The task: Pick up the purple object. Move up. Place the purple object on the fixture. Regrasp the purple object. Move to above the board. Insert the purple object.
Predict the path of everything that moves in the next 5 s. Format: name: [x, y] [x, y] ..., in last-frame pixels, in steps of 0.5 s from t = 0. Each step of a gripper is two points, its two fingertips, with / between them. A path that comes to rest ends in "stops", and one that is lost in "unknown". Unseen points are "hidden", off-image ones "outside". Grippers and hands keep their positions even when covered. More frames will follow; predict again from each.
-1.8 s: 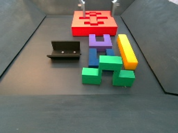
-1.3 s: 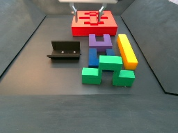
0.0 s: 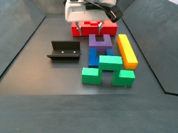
purple U-shaped block: [100, 43] [100, 43] [100, 43] [101, 42] [101, 42] [100, 41] [101, 38] [101, 35] [91, 32] [77, 25] [67, 22]
gripper: [80, 34]/[97, 33] [81, 39]/[98, 37] [82, 39]/[98, 38] [86, 38]/[94, 38] [87, 38]/[94, 38] [86, 39]/[93, 38] [86, 37]/[93, 37] [87, 30]/[94, 30] [75, 24]/[84, 26] [61, 15]/[71, 16] [52, 10]/[62, 11]

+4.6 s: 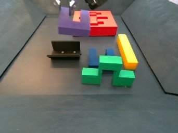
purple U-shaped block: [74, 23] [66, 22] [58, 28] [56, 34] [60, 35] [64, 42] [65, 43] stops
gripper: [59, 13]/[69, 14] [50, 10]/[61, 11] [44, 15]/[55, 17] [42, 21]/[53, 23] [47, 23]/[57, 24] [52, 33]/[61, 33] [46, 33]/[66, 33] [42, 17]/[64, 18] [38, 10]/[61, 14] [28, 5]/[52, 10] [25, 3]/[49, 7]

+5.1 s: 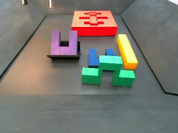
purple U-shaped block: [64, 44] [64, 44] [64, 44] [64, 44] [64, 44] [64, 44] [63, 43] [64, 42] [65, 42] [62, 29] [59, 8]
gripper: [25, 3]/[49, 7] [29, 11]/[52, 11] [33, 21]/[56, 20] [42, 28]/[63, 26] [43, 32]/[64, 30] [44, 37]/[63, 35] [49, 40]/[61, 39] [52, 39]/[60, 38] [52, 39]/[61, 38] [53, 39]/[61, 38] [44, 11]/[55, 10]

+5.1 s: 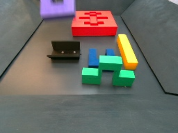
purple U-shaped block: [58, 3] hidden hidden hidden hidden hidden hidden [91, 1] [90, 2] [92, 3] [94, 3]
gripper: [42, 2]/[53, 1] outside outside outside outside outside outside outside outside outside outside

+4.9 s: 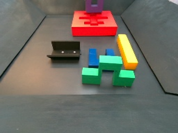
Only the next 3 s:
purple U-shaped block: [94, 4] [92, 0] [90, 1] [91, 4] [93, 7] [93, 9] [93, 12]
gripper: outside outside outside outside [84, 1]/[90, 1] [83, 3]/[89, 3] [83, 9]/[89, 9]

